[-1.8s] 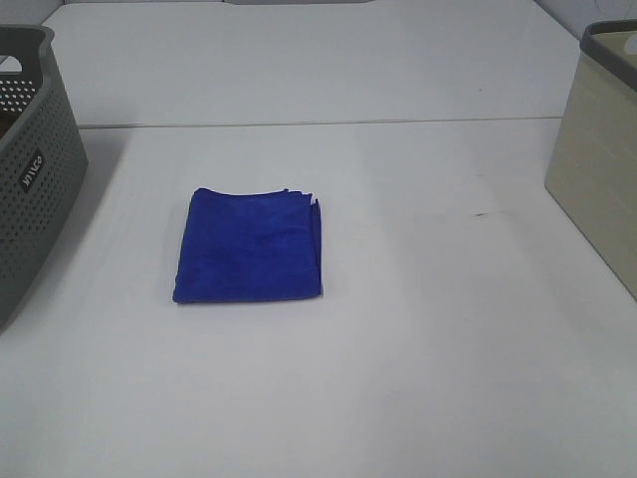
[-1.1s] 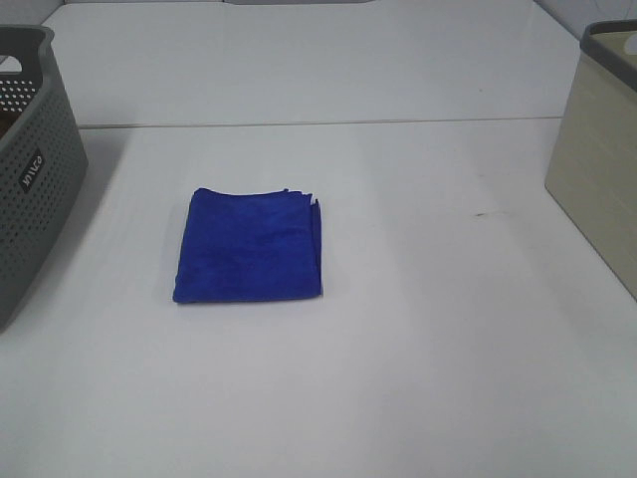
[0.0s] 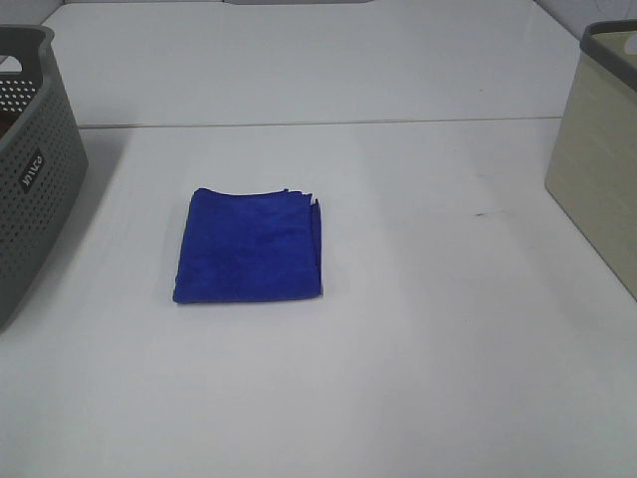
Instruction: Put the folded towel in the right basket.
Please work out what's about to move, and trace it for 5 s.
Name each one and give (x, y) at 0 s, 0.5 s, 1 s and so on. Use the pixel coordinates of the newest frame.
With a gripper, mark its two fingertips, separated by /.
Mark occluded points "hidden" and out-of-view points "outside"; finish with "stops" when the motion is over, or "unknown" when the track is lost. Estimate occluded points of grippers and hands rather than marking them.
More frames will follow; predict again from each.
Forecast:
folded blue towel: (250, 246) (250, 246) (250, 246) (250, 246) (250, 246) (250, 246) (250, 246) (250, 246) (223, 250) (161, 258) (224, 194)
black robot gripper: outside outside outside outside outside (421, 104)/(522, 138) (281, 208)/(365, 229) (272, 225)/(348, 245) (244, 244)/(298, 259) (195, 276)/(205, 278) (251, 192)/(262, 197)

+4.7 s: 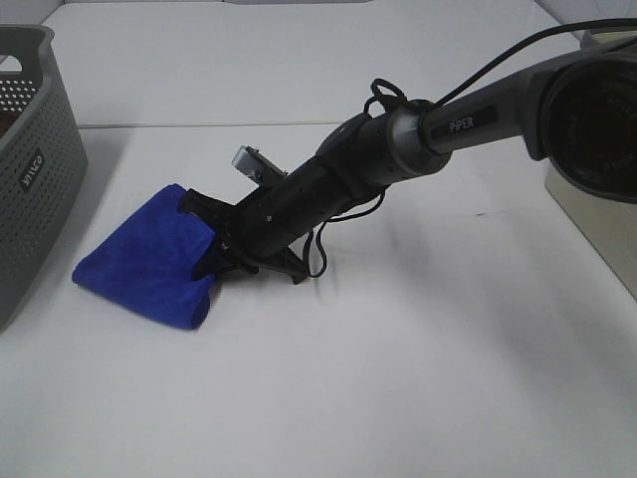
folded blue towel: (160, 259) (279, 137) (477, 48) hidden hidden hidden hidden hidden hidden hidden hidden
black robot gripper: (194, 277)/(204, 279) (301, 118)/(312, 125) outside outside outside outside outside outside outside outside outside

